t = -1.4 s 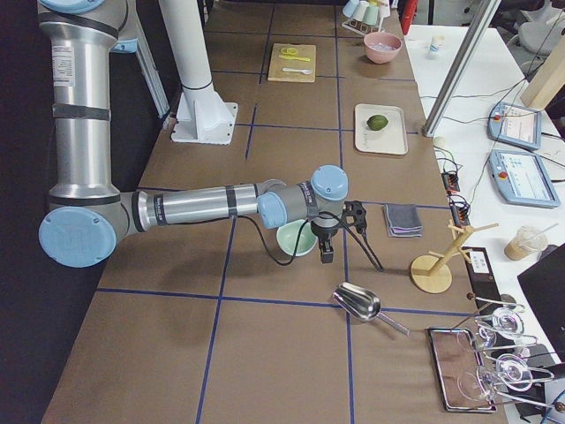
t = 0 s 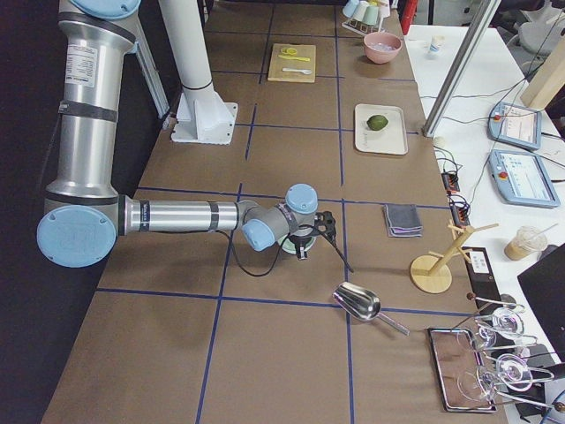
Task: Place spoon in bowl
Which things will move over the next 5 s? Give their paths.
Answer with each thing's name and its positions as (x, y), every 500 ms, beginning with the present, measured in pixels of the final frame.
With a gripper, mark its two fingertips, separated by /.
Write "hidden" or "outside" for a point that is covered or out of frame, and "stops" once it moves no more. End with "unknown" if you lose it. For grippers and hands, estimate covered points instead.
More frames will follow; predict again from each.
light green bowl: (296, 238) (311, 198) (315, 166) (309, 141) (305, 118) stops
robot's left gripper: outside outside outside outside outside outside/(316, 0) outside/(315, 6) outside/(321, 7) outside/(326, 6) (334, 6)/(328, 13) (324, 37)/(321, 45)
robot's right gripper: (299, 251)/(299, 253) (310, 219)/(311, 220) (316, 157)/(316, 157) (307, 128)/(307, 129) (301, 126)/(300, 127) (304, 118)/(301, 126) (321, 118)/(317, 134) (326, 155)/(330, 173) (312, 218)/(324, 242) (283, 254)/(293, 282) (282, 256)/(291, 284)

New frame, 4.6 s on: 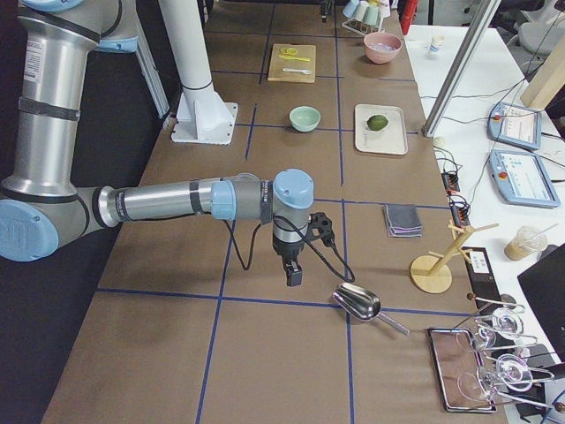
white plastic spoon: (298, 71) (298, 71) (298, 71) (298, 71) (298, 71) (298, 71) (300, 72) (301, 73) (301, 83) (298, 104) (299, 111)
robot's left gripper: (332, 14)/(327, 21) (321, 46)/(318, 55) (309, 63)/(306, 72) (306, 63)/(303, 72) (302, 65)/(299, 74) (301, 68)/(299, 74) (301, 71)/(300, 72) (301, 70)/(301, 71) (302, 84)/(301, 85) (301, 105)/(300, 106) (303, 112)/(301, 114)

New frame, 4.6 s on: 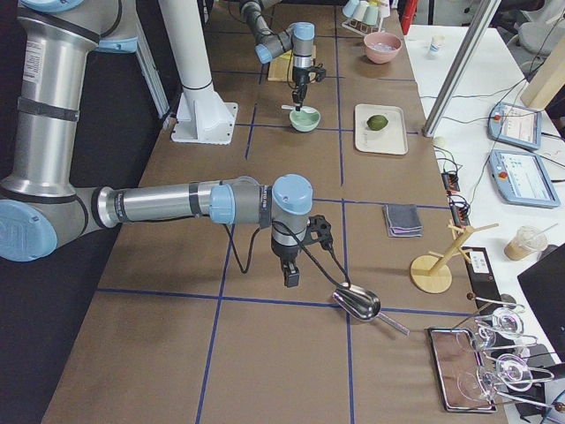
robot's left gripper: (302, 109)/(300, 110) (303, 111)/(301, 114) (309, 102)/(303, 110) (320, 80)/(313, 88) (328, 47)/(323, 55) (332, 9)/(327, 15) outside/(320, 0) outside stops

